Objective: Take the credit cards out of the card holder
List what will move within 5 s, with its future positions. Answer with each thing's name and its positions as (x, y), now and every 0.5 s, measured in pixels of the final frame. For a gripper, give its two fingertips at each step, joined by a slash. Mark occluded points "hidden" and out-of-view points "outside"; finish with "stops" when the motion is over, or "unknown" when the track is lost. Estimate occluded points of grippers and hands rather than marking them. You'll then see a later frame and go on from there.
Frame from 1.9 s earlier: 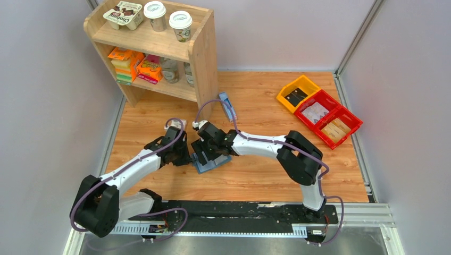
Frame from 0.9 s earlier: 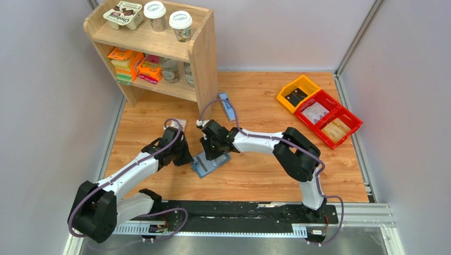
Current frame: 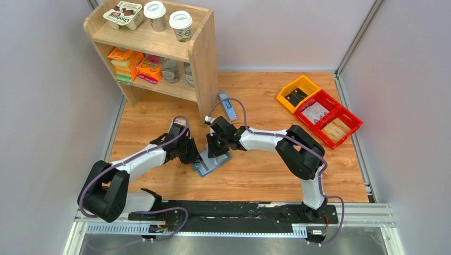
blue card holder: (211, 161) (218, 156) (219, 155) (217, 156) (216, 156) (216, 157) (217, 157) (221, 154) (226, 152) (230, 149) (230, 149)
silver credit card: (205, 163) (211, 159) (213, 158) (211, 160) (211, 160) (211, 160) (212, 160) (216, 157) (219, 154) (223, 151) (223, 151)
robot's right gripper: (210, 156)/(211, 155) (218, 150)/(225, 147) (234, 142)/(244, 137) (208, 154)/(218, 145) (209, 162)/(220, 152) (209, 162)/(218, 154) (208, 159)/(216, 154) (209, 157)/(216, 154) (214, 154)/(223, 150) (226, 142)/(237, 137) (222, 146)/(234, 139)

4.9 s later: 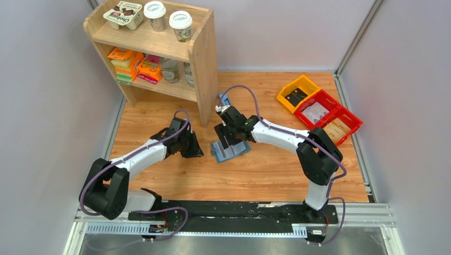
blue card holder: (230, 149) (230, 149) (229, 150) (228, 151) (228, 151) (226, 154) (224, 156) (227, 156) (233, 155) stops
silver credit card: (223, 151) (224, 151) (232, 148) (235, 148) (235, 148) (233, 151) (231, 154) (235, 154) (240, 154) stops
robot's left gripper: (202, 155)/(203, 154) (205, 148)/(208, 147) (207, 147)/(211, 145) (217, 144)/(218, 144) (219, 150)/(220, 150) (210, 152)/(213, 151) (220, 148)/(225, 147) (221, 153)/(225, 152) (224, 155)/(228, 153) (230, 149)/(234, 147) (231, 151)/(235, 150)
robot's right gripper: (224, 145)/(235, 139) (219, 151)/(233, 144) (220, 148)/(228, 145) (221, 147)/(227, 146) (226, 146)/(231, 144) (233, 147)/(233, 147) (227, 149)/(231, 151) (231, 150)/(237, 151) (239, 147)/(252, 148) (245, 148)/(246, 148) (246, 151)/(247, 151)

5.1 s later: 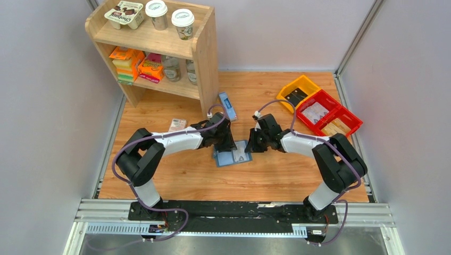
silver credit card: (240, 151) (240, 151) (240, 151) (239, 151) (238, 151) (235, 152) (223, 152) (215, 132) (216, 118) (236, 112) (273, 107)
robot's left gripper: (232, 150)/(237, 148) (231, 149)/(236, 147) (232, 150)/(237, 149) (234, 150)/(235, 149) (233, 150)/(233, 150) (230, 150)/(230, 150) (218, 151)/(218, 151) (209, 130)/(209, 130) (210, 119)/(210, 119) (211, 116)/(211, 116) (180, 123)/(190, 114)
robot's right gripper: (246, 151)/(246, 151) (245, 151)/(246, 151) (245, 151)/(245, 151) (245, 151)/(245, 151) (244, 151)/(244, 151) (243, 151)/(244, 151) (243, 150)/(244, 150) (236, 121)/(245, 123) (218, 127)/(224, 130) (222, 119)/(222, 119) (268, 110)/(268, 110)

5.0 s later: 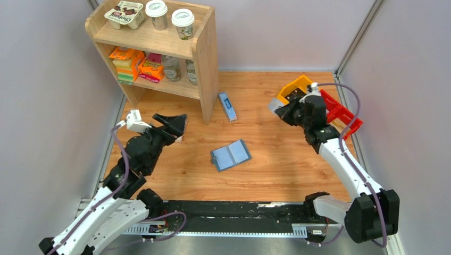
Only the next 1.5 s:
silver credit card: (276, 106) (316, 110) stops
robot's left gripper: (173, 122)/(185, 114) (151, 138)/(170, 132) (155, 143)/(173, 137) (142, 137)/(161, 129)
robot's right gripper: (276, 111)/(276, 111) (316, 108)/(316, 108) (309, 110)/(311, 111) (320, 95)/(335, 105)

